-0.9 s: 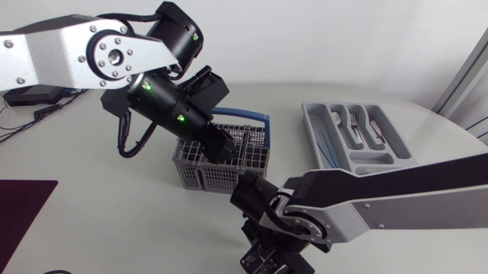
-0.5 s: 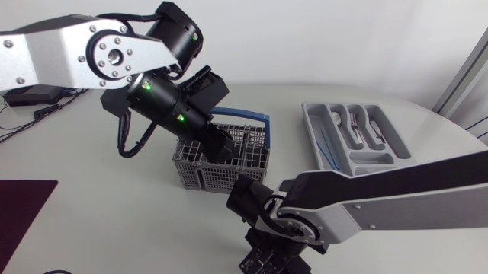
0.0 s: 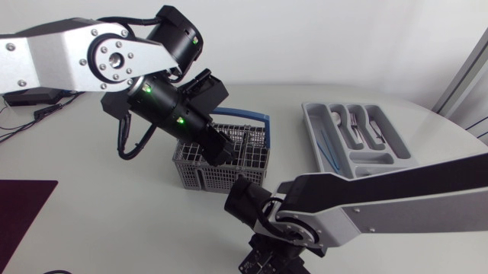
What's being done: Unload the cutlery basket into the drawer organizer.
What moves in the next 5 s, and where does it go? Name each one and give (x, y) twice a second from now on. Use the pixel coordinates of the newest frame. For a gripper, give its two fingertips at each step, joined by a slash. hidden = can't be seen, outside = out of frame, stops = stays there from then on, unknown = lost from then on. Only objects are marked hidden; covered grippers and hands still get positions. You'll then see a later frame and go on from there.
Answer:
light green utensil: hidden hidden (294, 242) (325, 221) (371, 189) (382, 178) stops
robot's left gripper: (217, 147)/(238, 170) (216, 147)/(236, 169) (215, 146)/(236, 169) (215, 146)/(235, 169) (214, 147)/(234, 170) (214, 147)/(234, 170) (201, 149)/(221, 173) (179, 164)/(188, 175) (197, 157)/(201, 162) (188, 157)/(192, 162) (169, 160)/(173, 164)
robot's right gripper: (273, 269)/(266, 260) (265, 259)/(262, 254) (277, 246)/(275, 242) (327, 216)/(325, 213) (368, 193)/(367, 190) (377, 180)/(376, 175) (364, 171)/(361, 142) (282, 158)/(284, 149) (252, 158)/(252, 158) (258, 143)/(258, 143) (277, 164)/(277, 164)

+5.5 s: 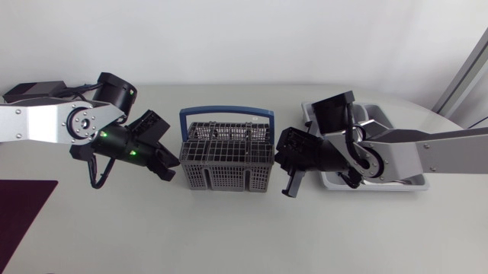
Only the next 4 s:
robot's left gripper: (180, 168)/(184, 172) (182, 169)/(185, 173) (177, 164)/(181, 168) (151, 150)/(156, 153) (126, 146)/(142, 158) (108, 142)/(136, 162) (89, 138)/(124, 155) (70, 145)/(111, 158) (64, 165)/(107, 170)
robot's right gripper: (273, 161)/(273, 161) (274, 159)/(274, 159) (278, 158)/(278, 158) (309, 153)/(309, 153) (340, 154)/(363, 134) (365, 156)/(409, 129) (390, 145)/(447, 123) (388, 157)/(442, 142) (385, 166)/(432, 163)

